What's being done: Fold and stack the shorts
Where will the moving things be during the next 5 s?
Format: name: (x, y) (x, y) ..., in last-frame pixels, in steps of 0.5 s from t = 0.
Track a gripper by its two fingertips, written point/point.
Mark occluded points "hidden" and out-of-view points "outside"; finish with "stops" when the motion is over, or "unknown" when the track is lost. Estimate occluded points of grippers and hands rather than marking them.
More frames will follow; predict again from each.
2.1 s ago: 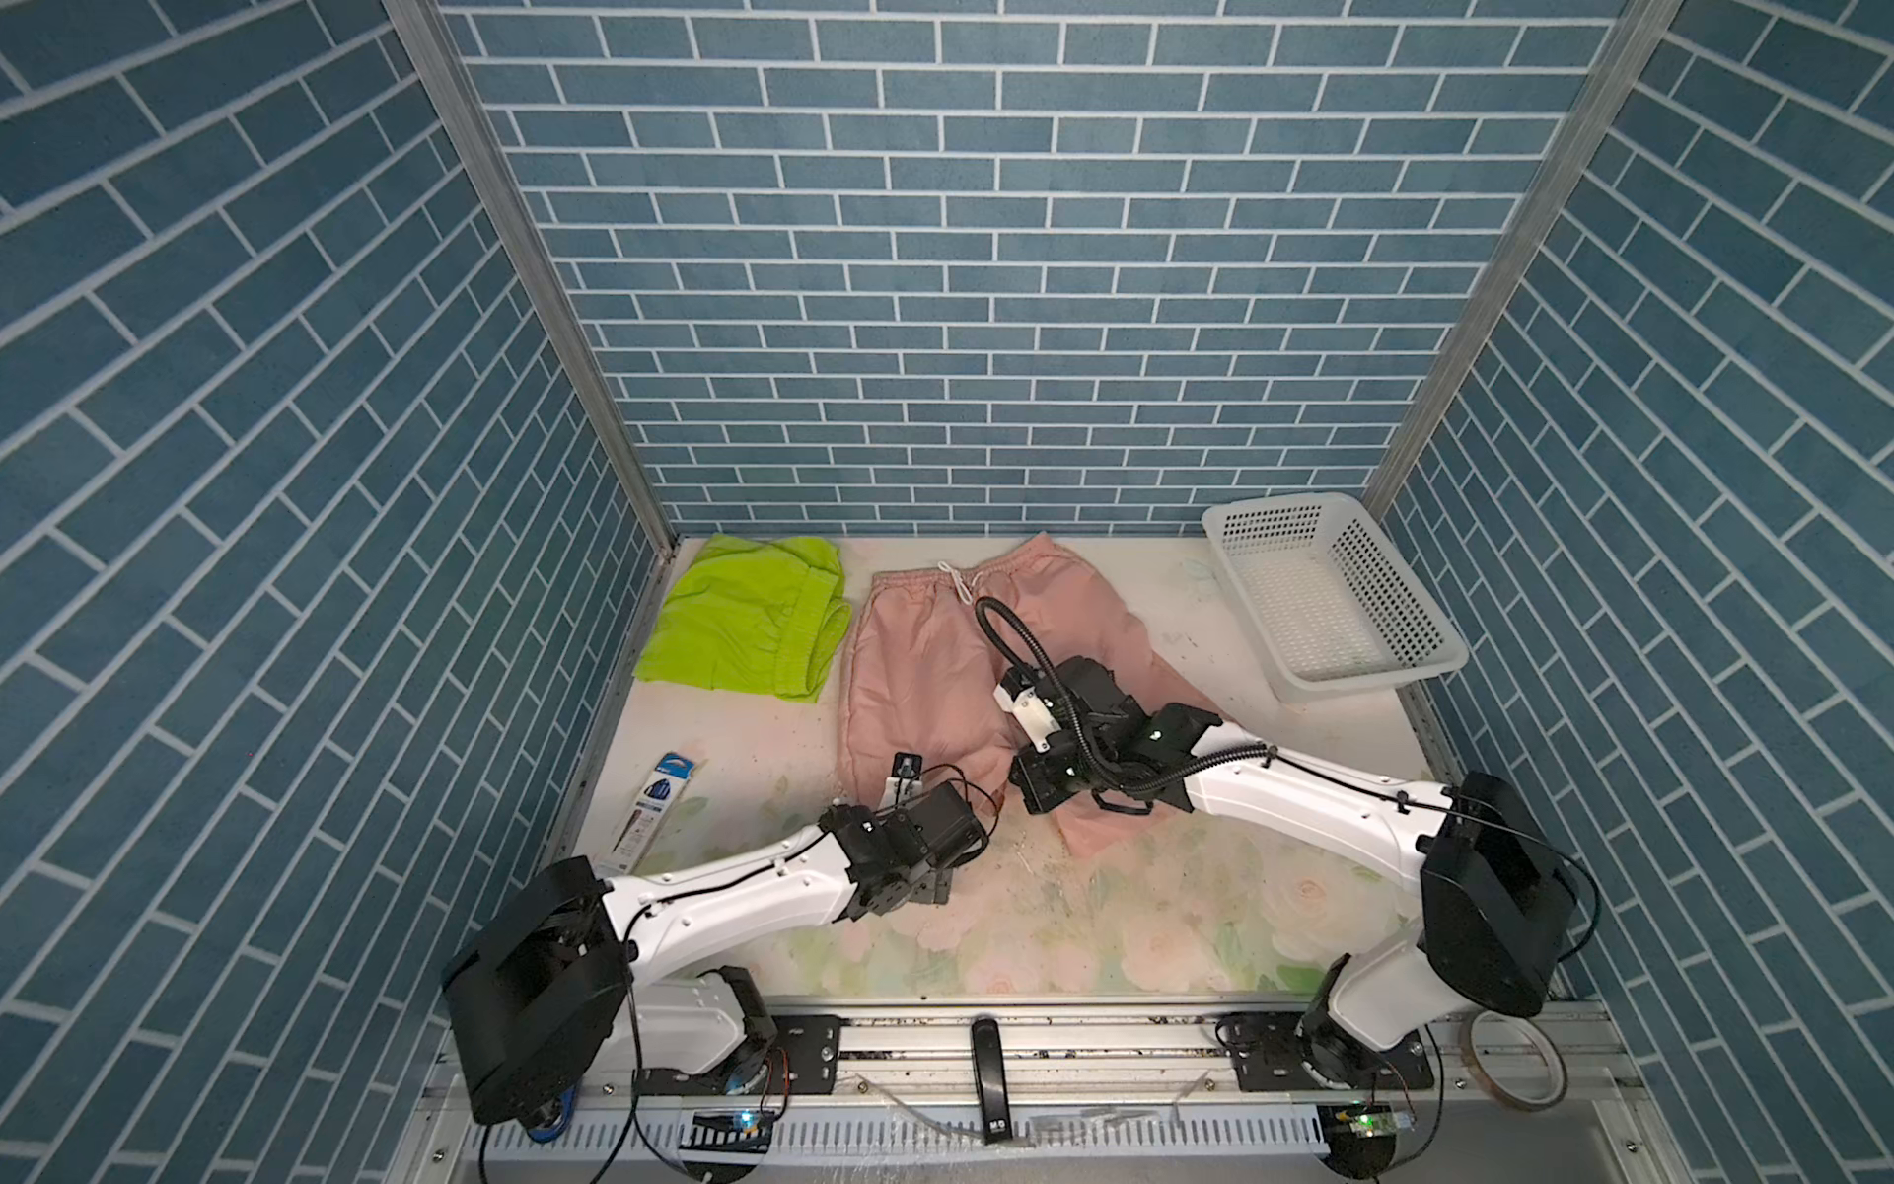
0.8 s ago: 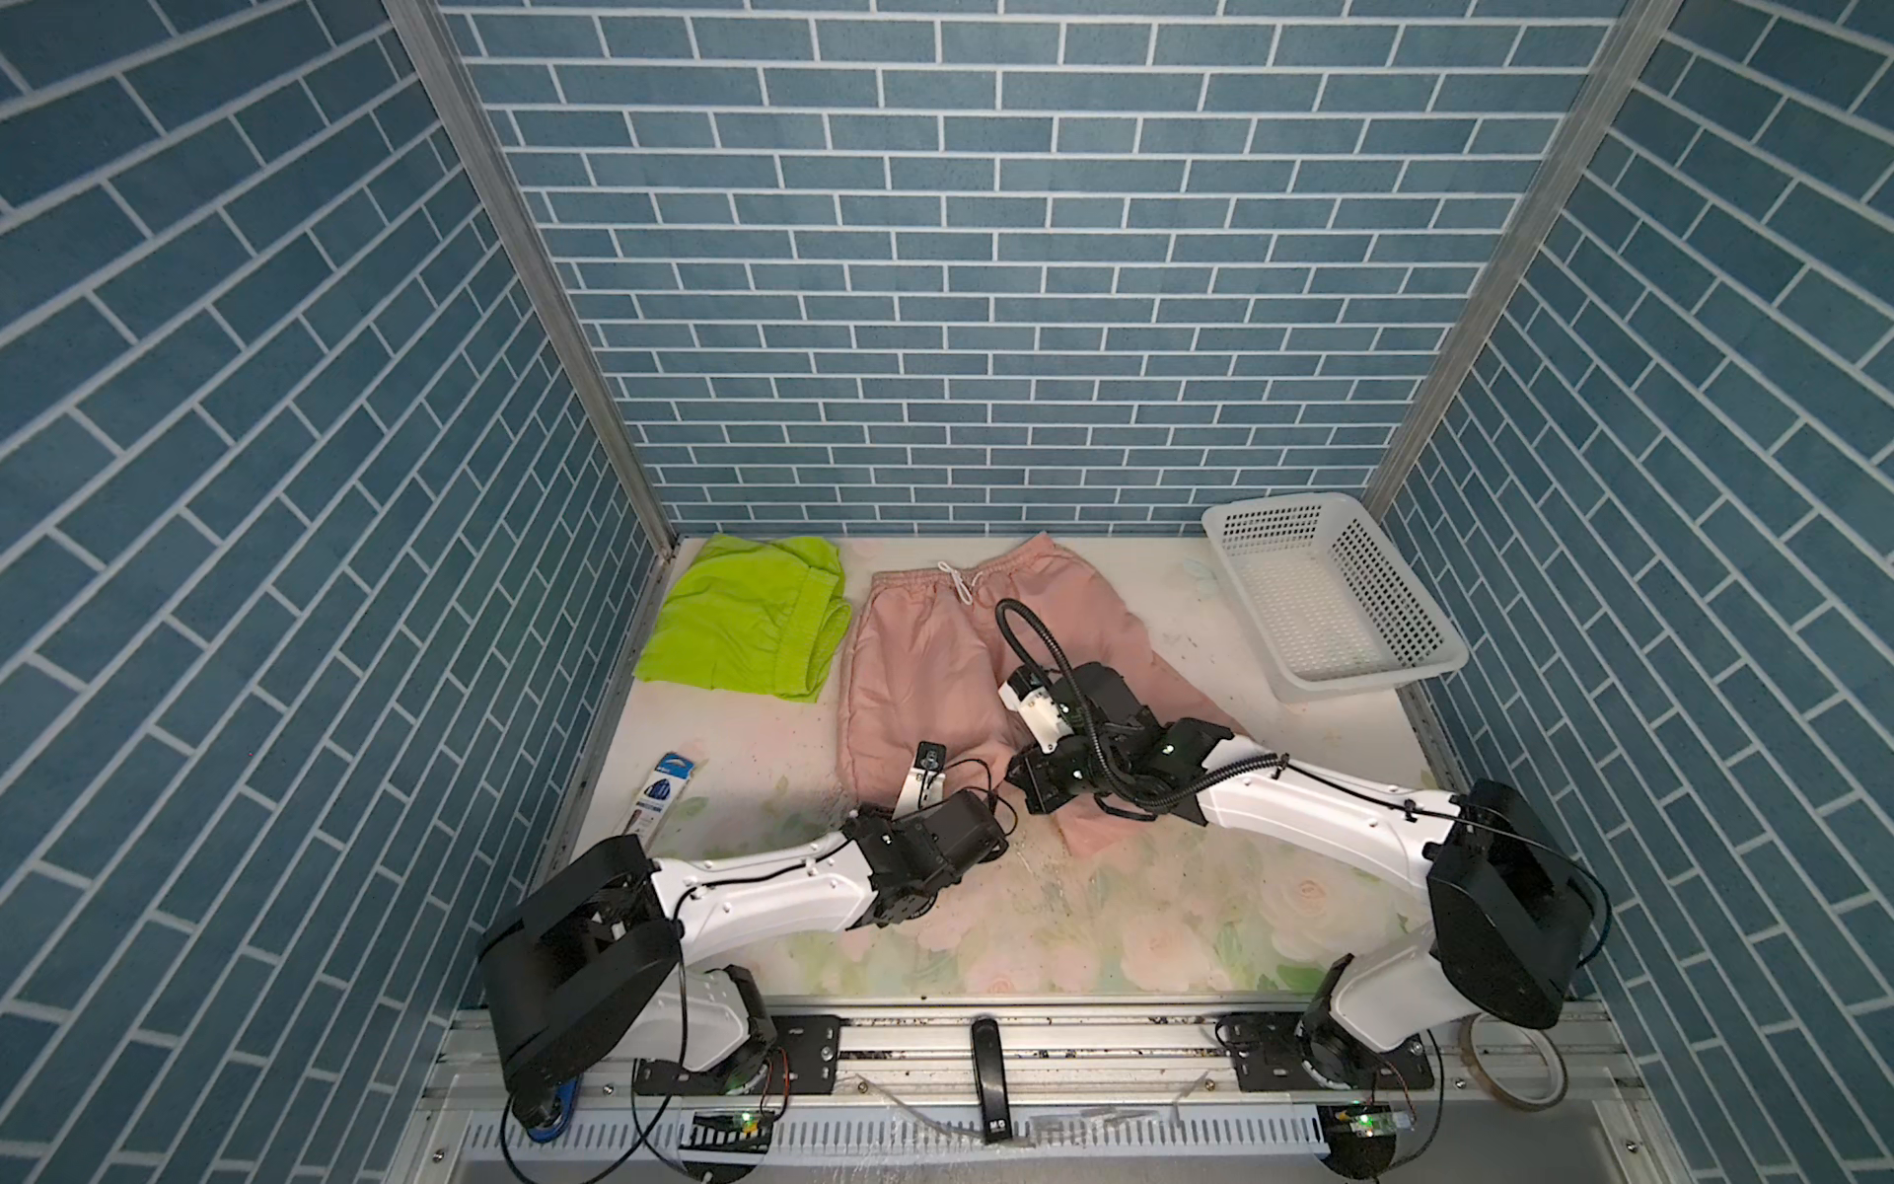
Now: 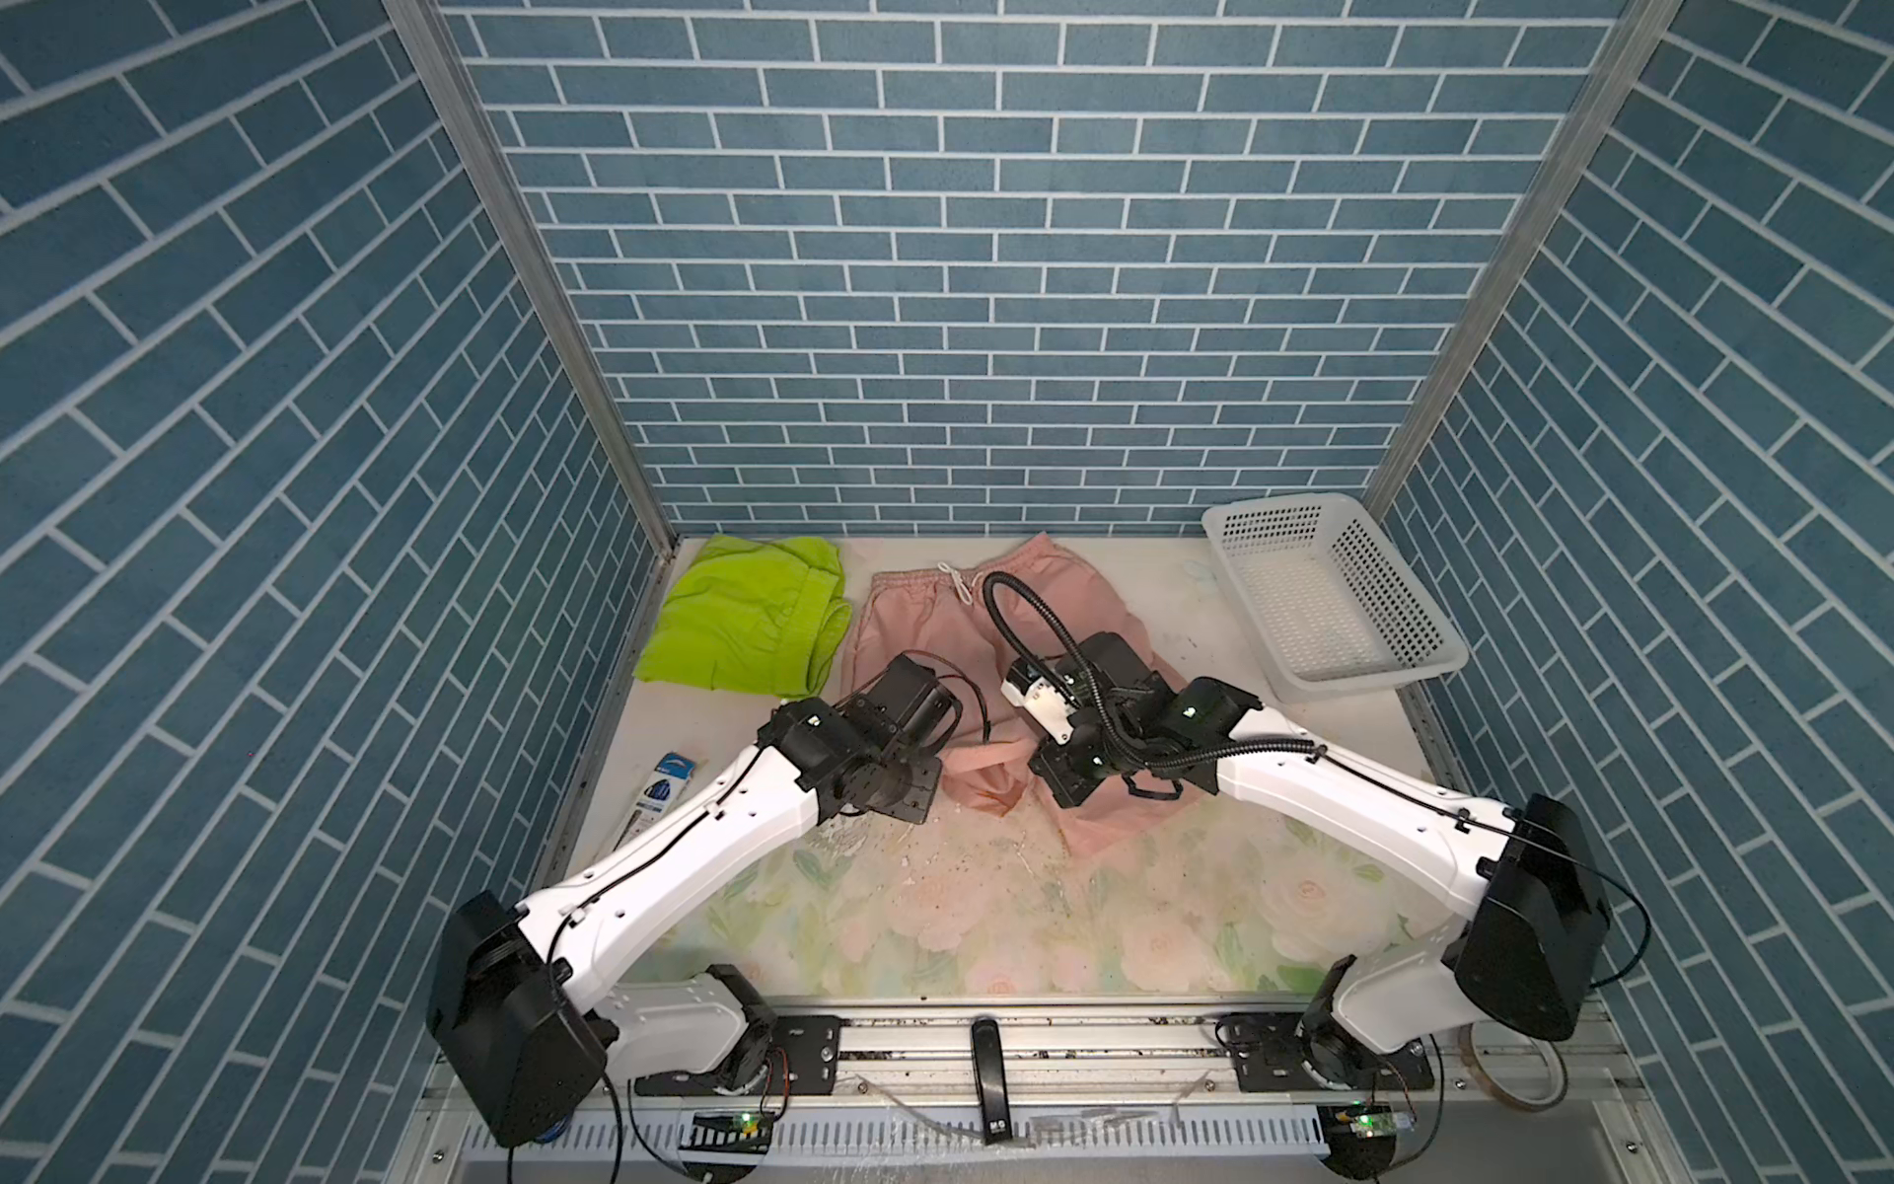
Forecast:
pink shorts: (1021, 696) (1021, 702) (1021, 702) (1021, 702) (1022, 700) (1024, 696) (1022, 709) (1017, 721) (1012, 731) stops
robot's left gripper: (895, 782)/(916, 789) (864, 747)/(883, 751) (849, 846)/(926, 867) (888, 824)/(962, 844) (896, 800)/(898, 800) (909, 769)/(912, 770) (885, 770)/(887, 770) (833, 865)/(884, 870) (826, 767)/(908, 778) (853, 800)/(885, 798) (809, 737)/(879, 727)
robot's right gripper: (1033, 766)/(1034, 766) (1038, 750)/(1038, 750) (1014, 745)/(1015, 744) (1009, 738)/(1010, 738) (1028, 749)/(1028, 749) (1042, 749)/(1043, 749) (1048, 765)/(1048, 765) (1080, 847)/(1093, 835) (1077, 830)/(1093, 814) (1040, 844)/(1047, 839) (1037, 855)/(1056, 840)

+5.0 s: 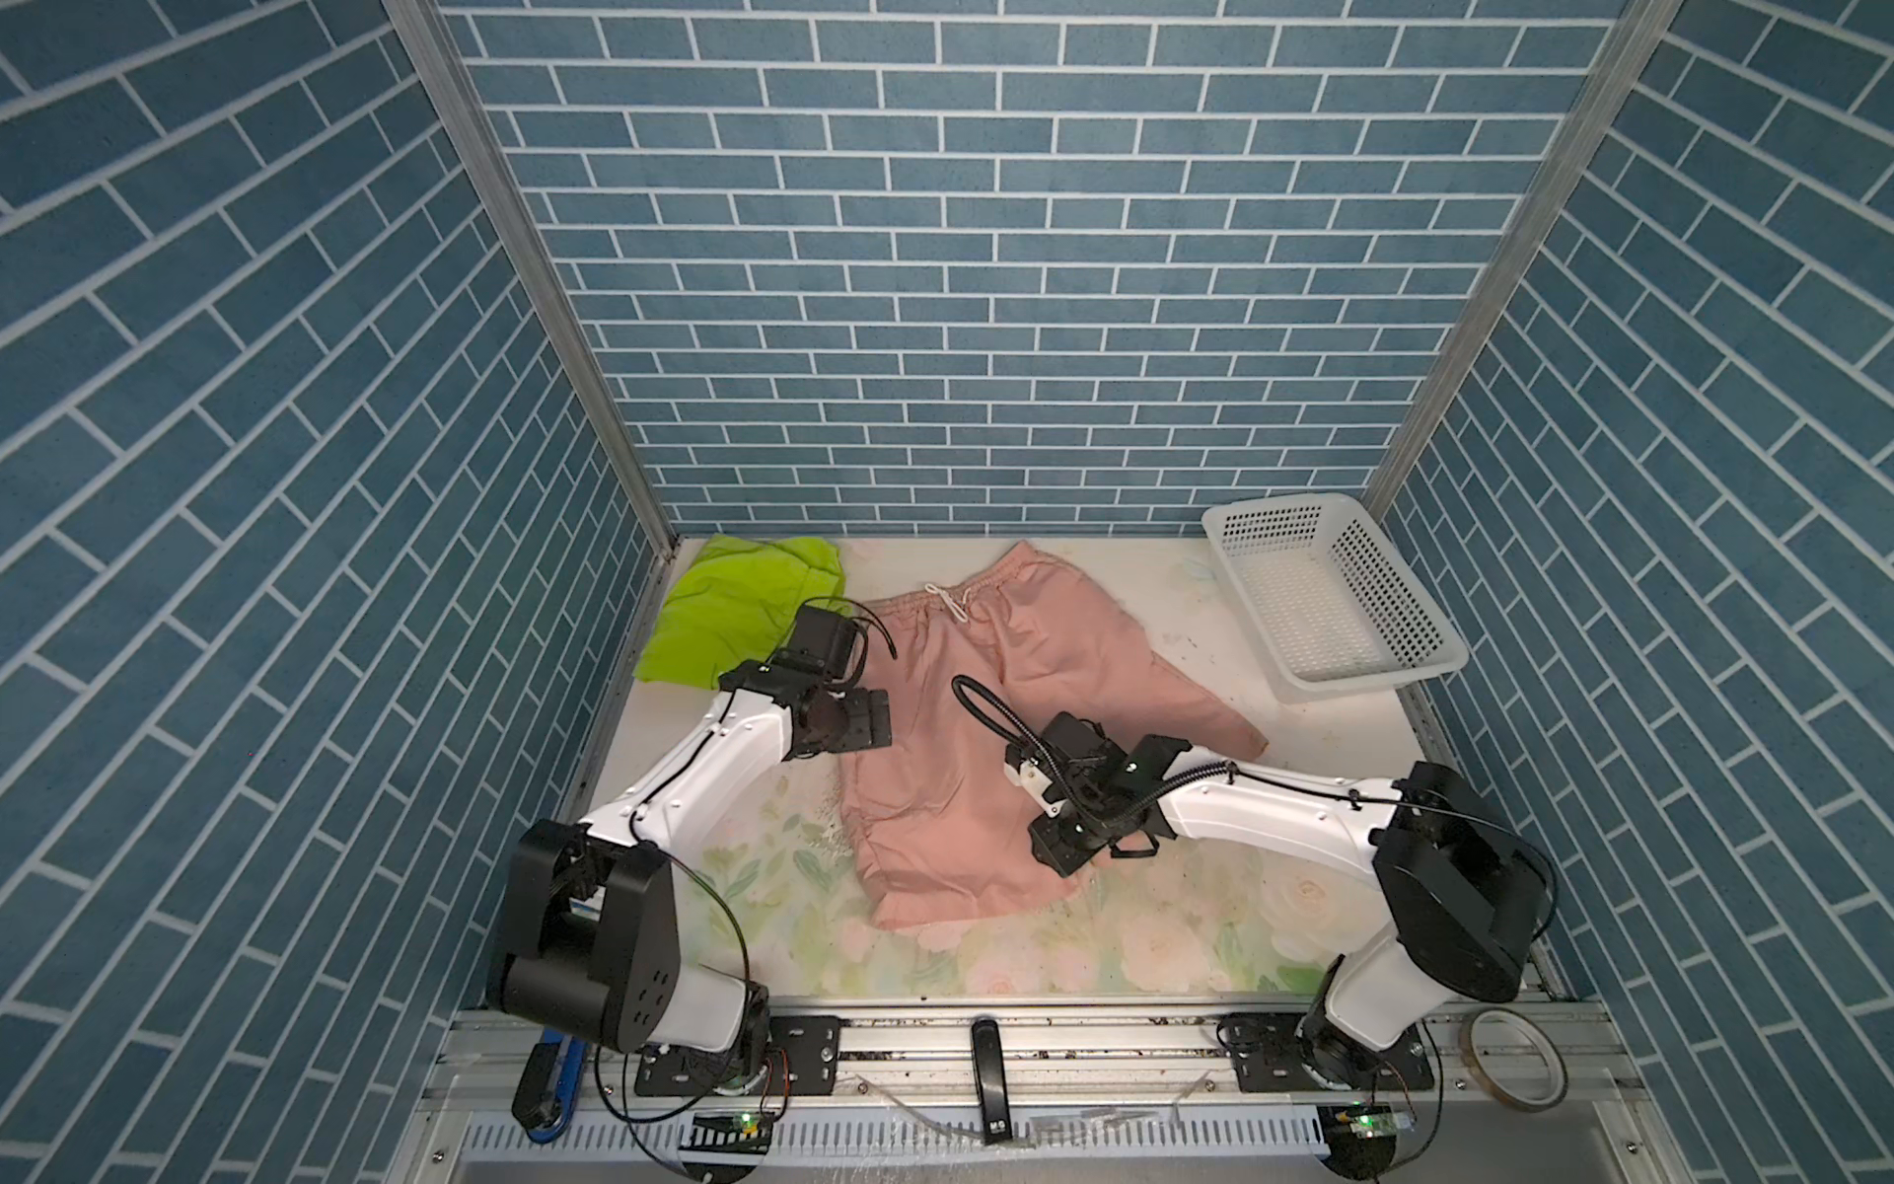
pink shorts: (1009, 740) (1009, 740) (1009, 740) (1009, 740) (967, 742) (946, 743) (945, 745) (944, 746) (957, 742) (986, 733) (991, 731)
robot's left gripper: (809, 737)/(879, 727) (817, 647)/(881, 640) (856, 641)/(913, 634) (884, 630)/(886, 630) (813, 596)/(815, 596) (790, 619)/(792, 619) (778, 622)/(780, 621) (777, 622)/(779, 622) (778, 627)/(780, 626) (771, 735)/(829, 712) (809, 590)/(879, 586)
robot's right gripper: (1037, 855)/(1056, 840) (1041, 820)/(1066, 804) (1042, 804)/(1068, 791) (1089, 788)/(1125, 783) (1039, 747)/(1077, 731) (1007, 776)/(1040, 758) (1007, 849)/(1028, 836) (1013, 872)/(1037, 857) (1074, 806)/(1075, 806) (1119, 771)/(1143, 766) (1125, 799)/(1155, 796)

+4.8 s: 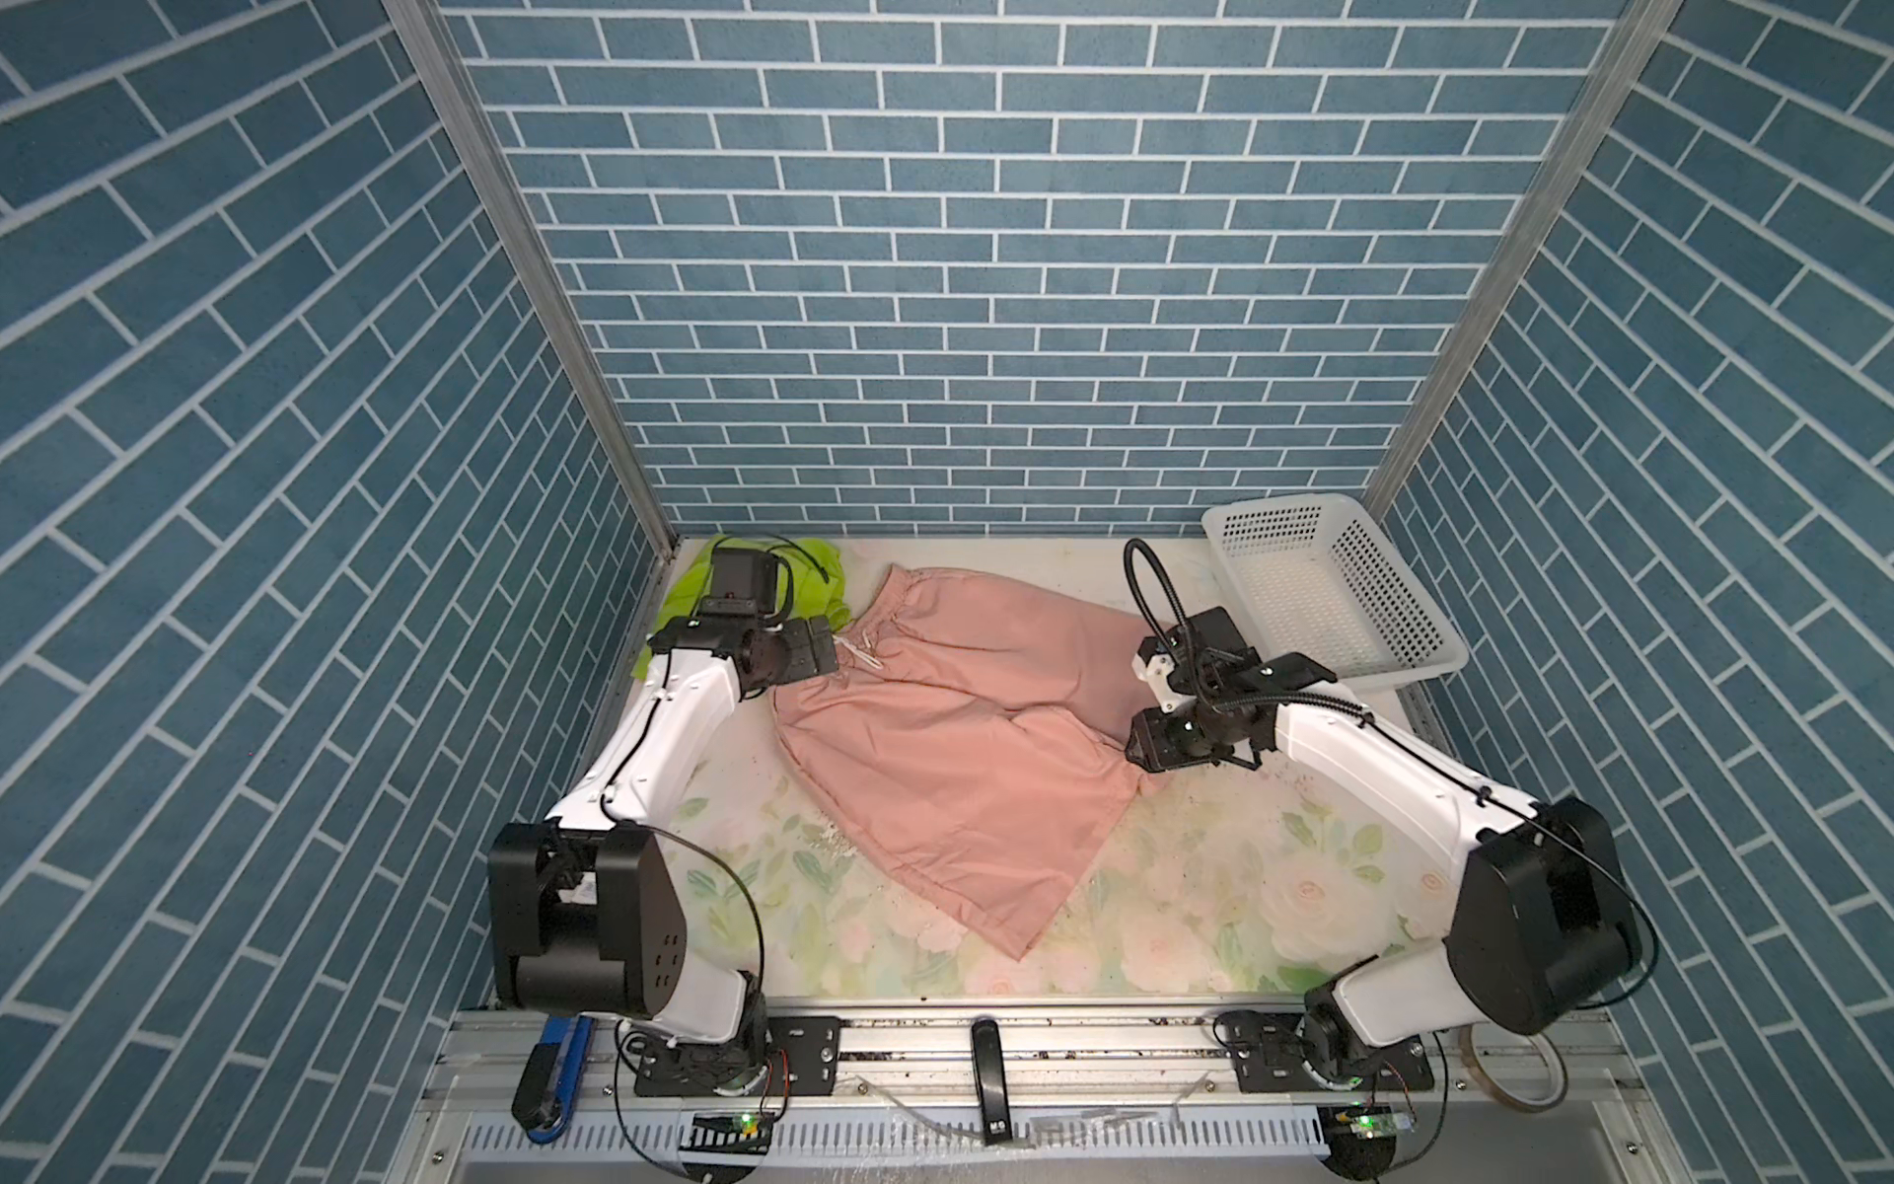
pink shorts: (991, 731) (991, 731) (991, 731) (991, 731) (974, 729) (957, 725) stops
robot's left gripper: (753, 669)/(827, 650) (849, 580)/(911, 584) (874, 575)/(929, 582) (893, 602)/(911, 604) (875, 586)/(878, 586) (808, 553)/(811, 554) (741, 555)/(811, 552) (727, 660)/(801, 640) (703, 753)/(766, 709) (725, 736)/(778, 691) (750, 731)/(789, 692)
robot's right gripper: (1128, 756)/(1157, 751) (1125, 827)/(1156, 824) (1108, 823)/(1139, 822) (1095, 820)/(1125, 819) (1127, 805)/(1166, 808) (1080, 819)/(1117, 816) (1051, 868)/(1089, 846) (1049, 894)/(1084, 855) (1005, 949)/(1028, 897) (1025, 930)/(1026, 929) (1029, 923)/(1029, 922)

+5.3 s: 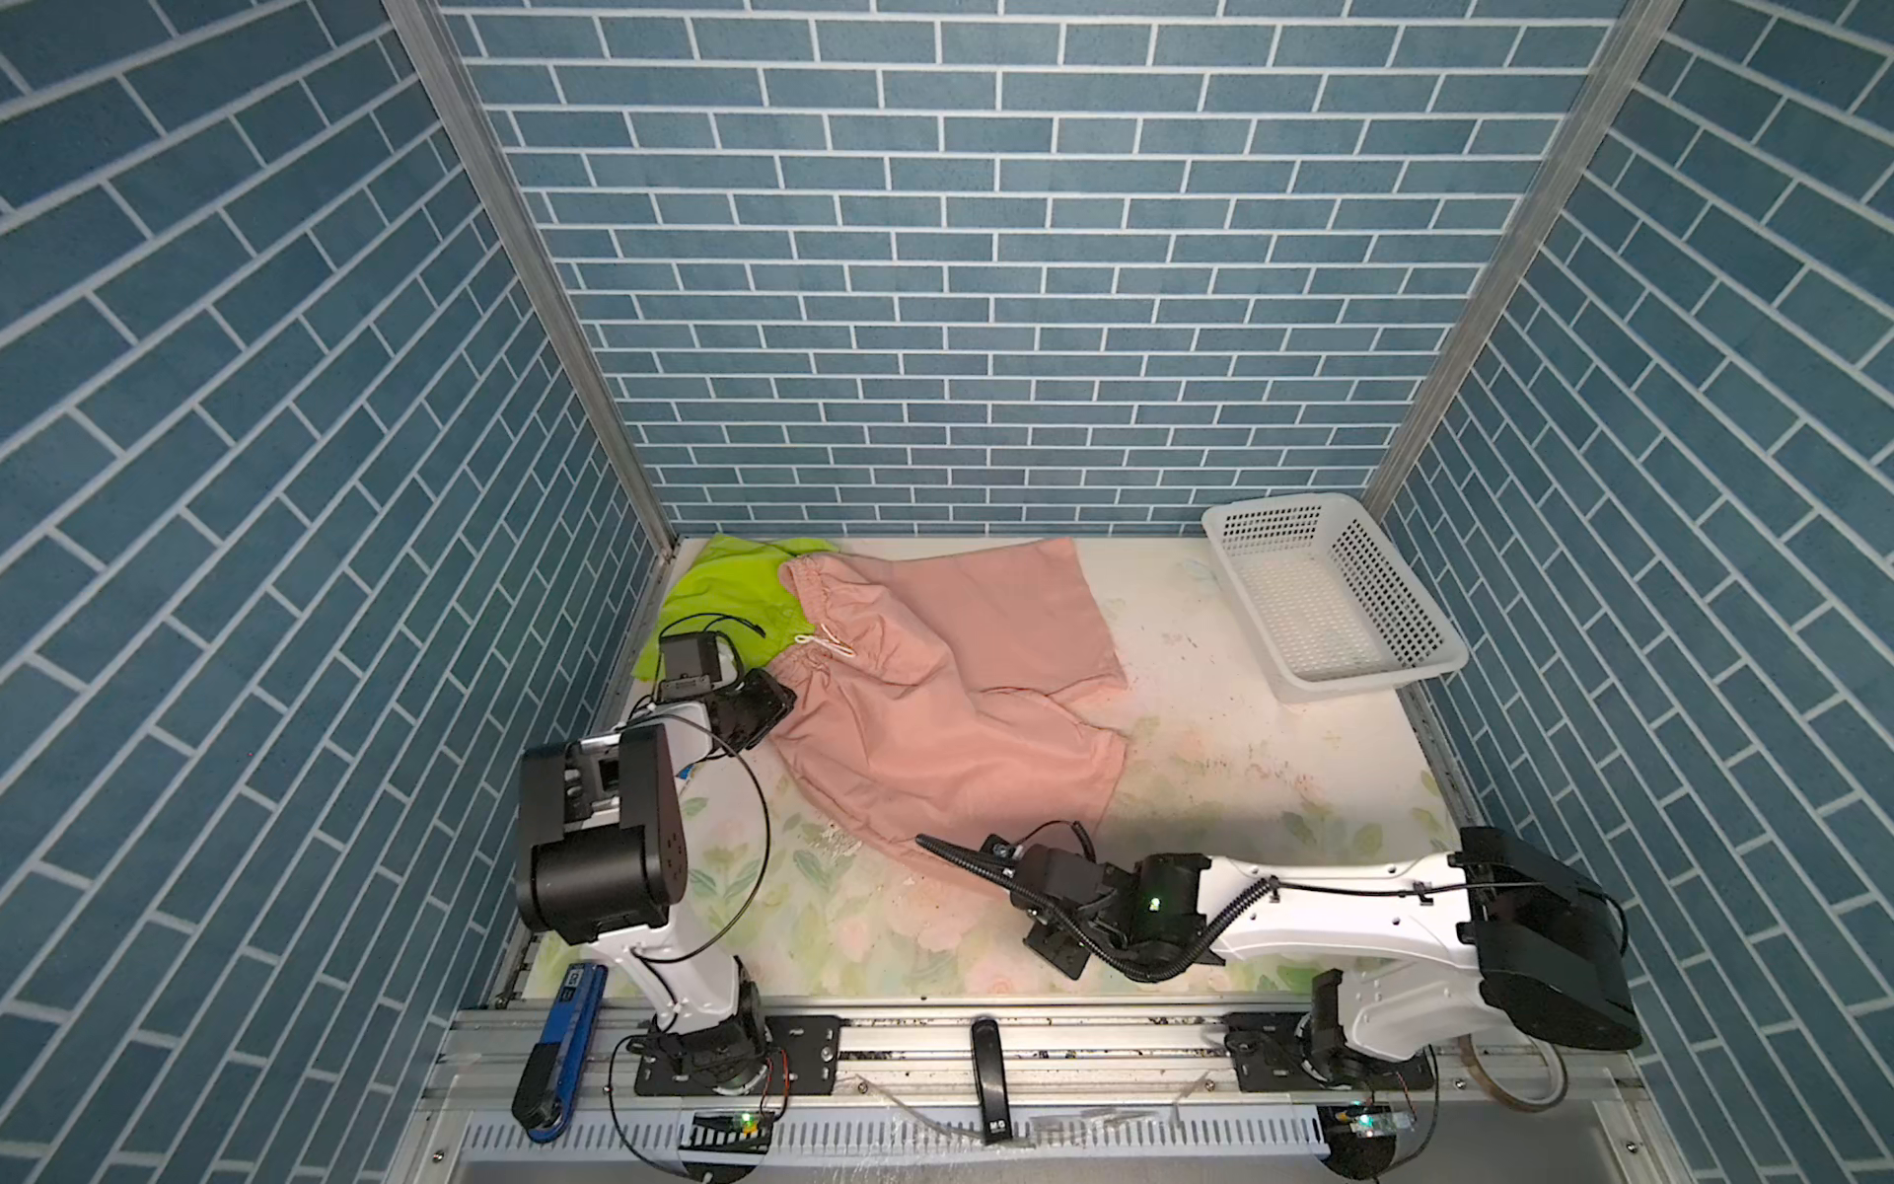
robot's left gripper: (775, 713)/(794, 694) (755, 705)/(756, 703) (726, 789)/(737, 781) (738, 806)/(751, 795) (820, 867)/(867, 837) (811, 919)/(849, 883) (818, 893)/(820, 890) (805, 847)/(808, 846) (787, 808)/(790, 806) (781, 740)/(784, 738) (767, 736)/(772, 732)
robot's right gripper: (1033, 911)/(1034, 910) (1105, 853)/(1106, 852) (1153, 810)/(1154, 809) (1195, 761)/(1196, 761) (1170, 757)/(1171, 757) (1158, 751)/(1159, 750) (1160, 741)/(1161, 741) (1185, 701)/(1187, 700) (1159, 611)/(1160, 610) (1119, 542)/(1120, 541) (1058, 548)/(1066, 542)

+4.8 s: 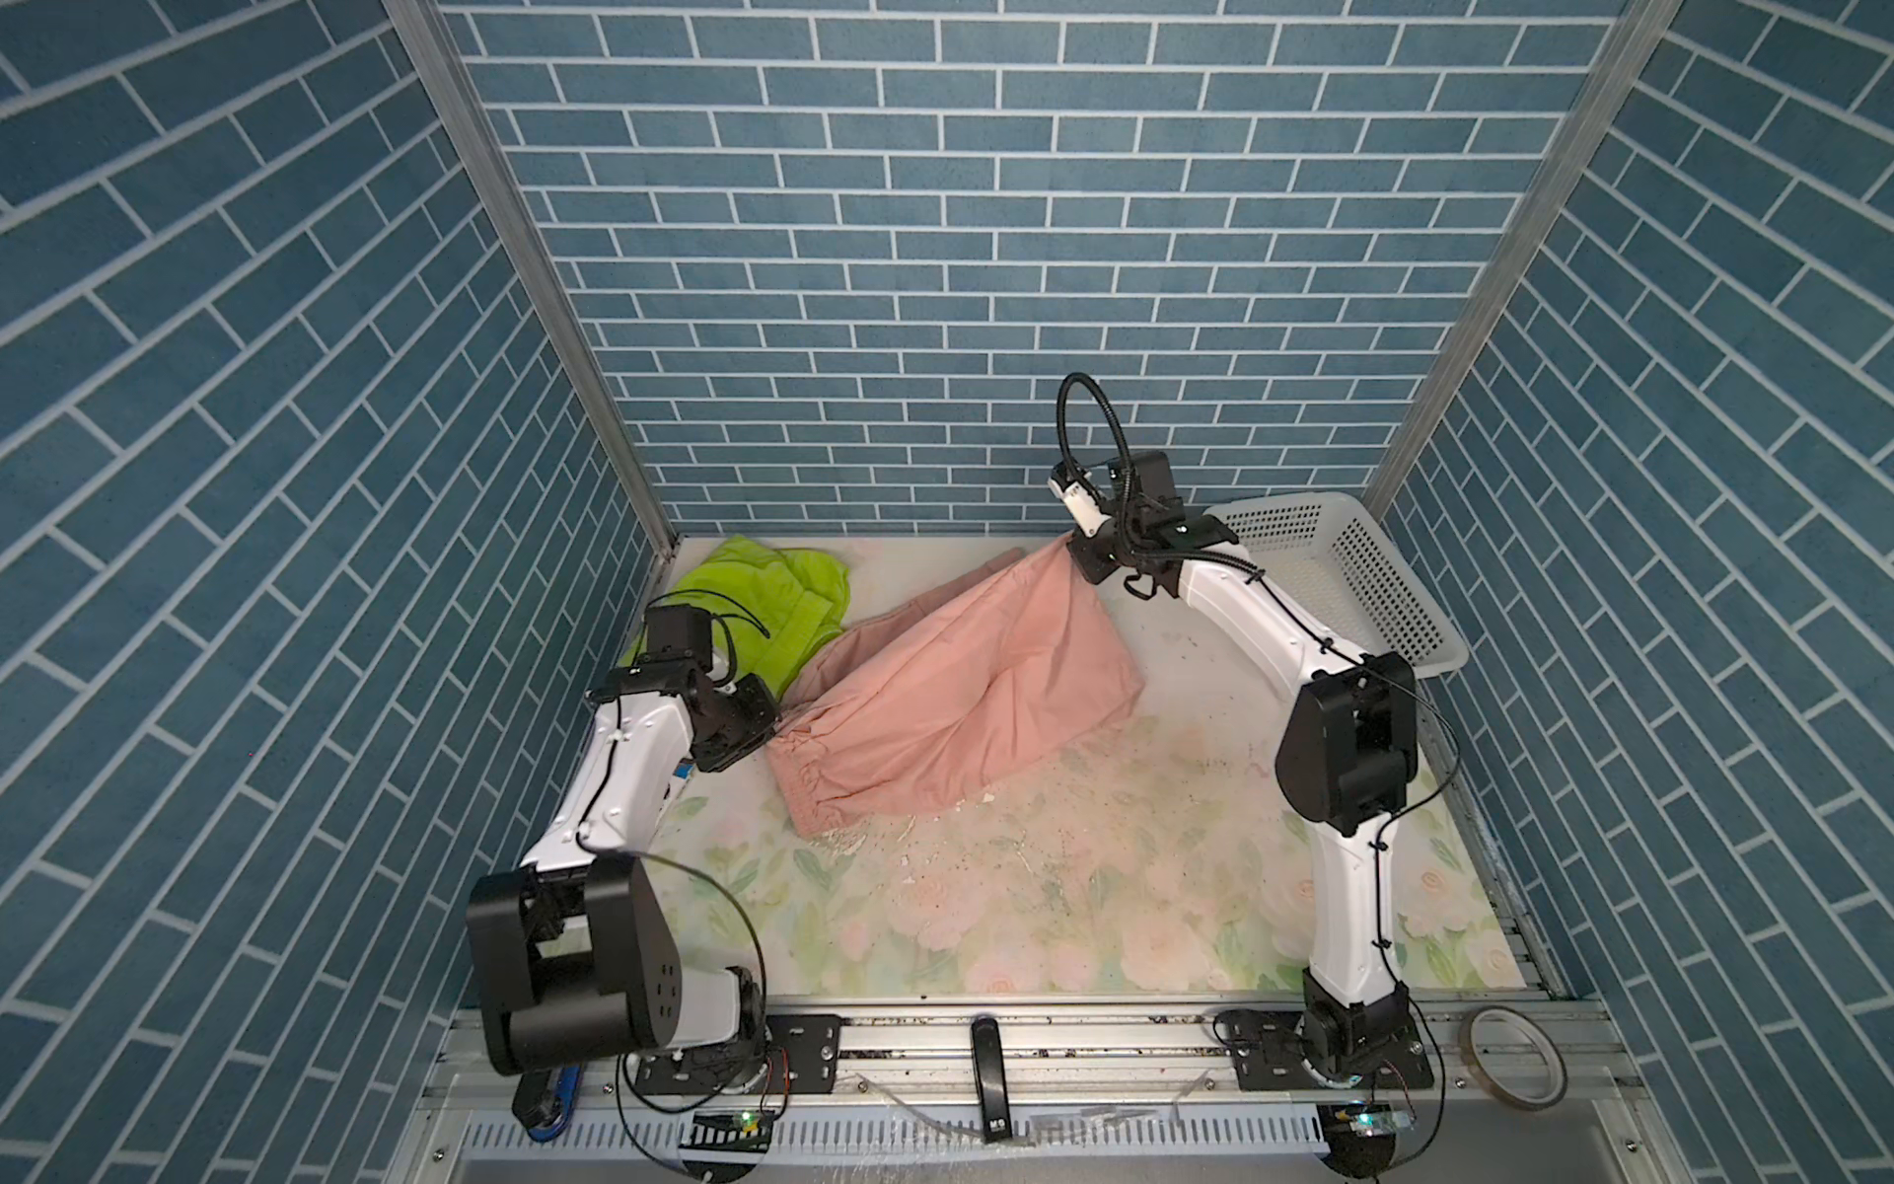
pink shorts: (959, 690) (950, 696) (950, 696) (950, 696) (955, 700) (980, 722) (992, 731) (1005, 739) stops
robot's left gripper: (769, 734)/(771, 732) (734, 742)/(791, 697) (737, 759)/(793, 710) (745, 770)/(799, 721) (744, 773)/(799, 724) (740, 773)/(799, 727) (843, 746)/(902, 718) (856, 757)/(914, 729) (850, 761)/(907, 734) (839, 764)/(898, 740) (796, 737)/(861, 708)
robot's right gripper: (1077, 537)/(1078, 536) (1051, 576)/(1083, 554) (1141, 650)/(1185, 648) (1108, 662)/(1150, 663) (1099, 667)/(1115, 667) (1148, 740)/(1148, 740) (1196, 797)/(1236, 806) (1179, 835)/(1215, 853) (1201, 797)/(1202, 797) (1221, 791)/(1247, 794) (1177, 753)/(1222, 760)

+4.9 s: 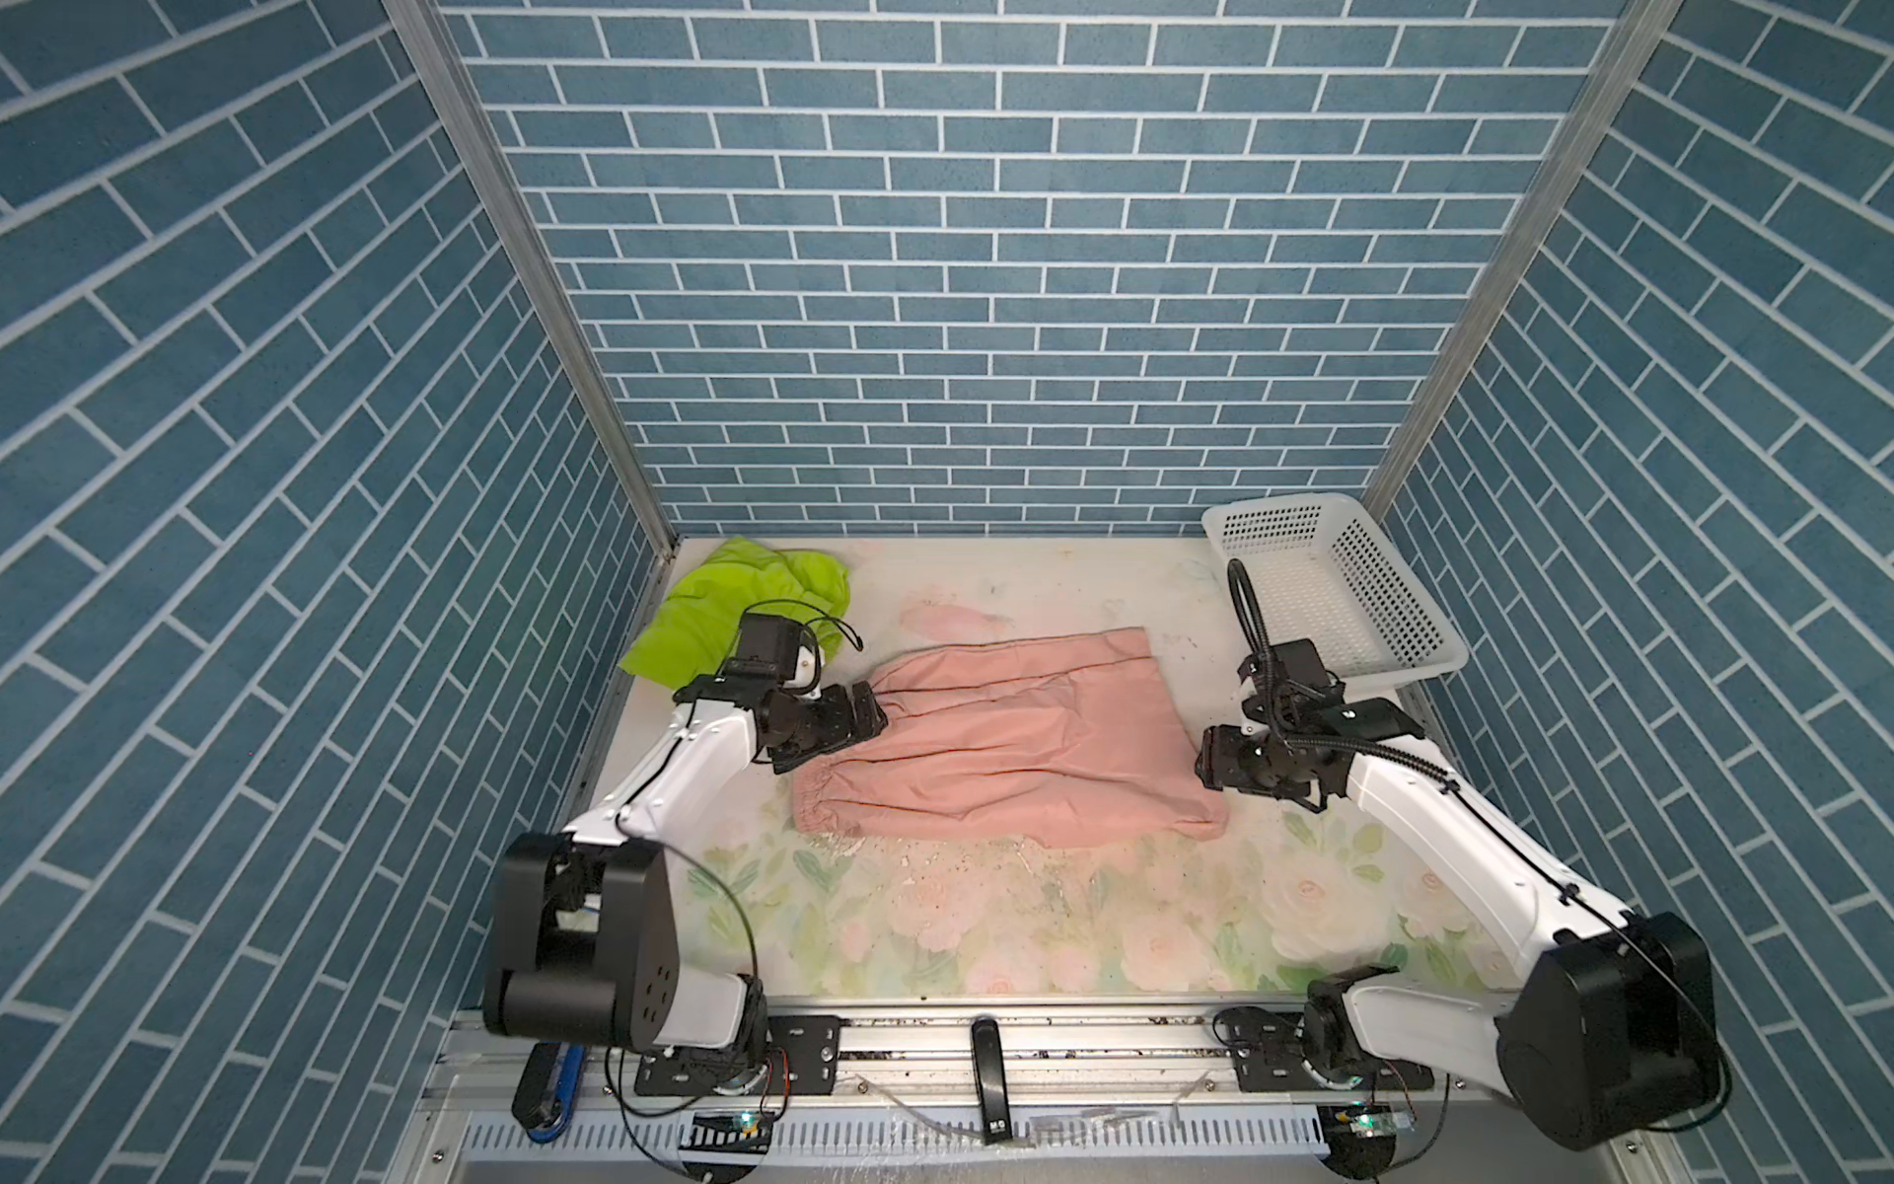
robot's left gripper: (822, 747)/(885, 721) (787, 859)/(845, 811) (804, 847)/(851, 797) (817, 819)/(826, 810) (800, 797)/(801, 795) (791, 813)/(812, 792) (791, 819)/(815, 795) (791, 819)/(816, 793) (791, 821)/(818, 793) (793, 827)/(815, 805) (763, 817)/(818, 766)
robot's right gripper: (1197, 770)/(1244, 776) (1184, 786)/(1232, 793) (1210, 828)/(1254, 843) (1183, 839)/(1216, 849) (1226, 789)/(1227, 789) (1165, 736)/(1212, 735) (1121, 669)/(1158, 667) (1120, 689)/(1147, 689) (1140, 681)/(1140, 681) (1134, 612)/(1135, 612) (1128, 632)/(1161, 627)

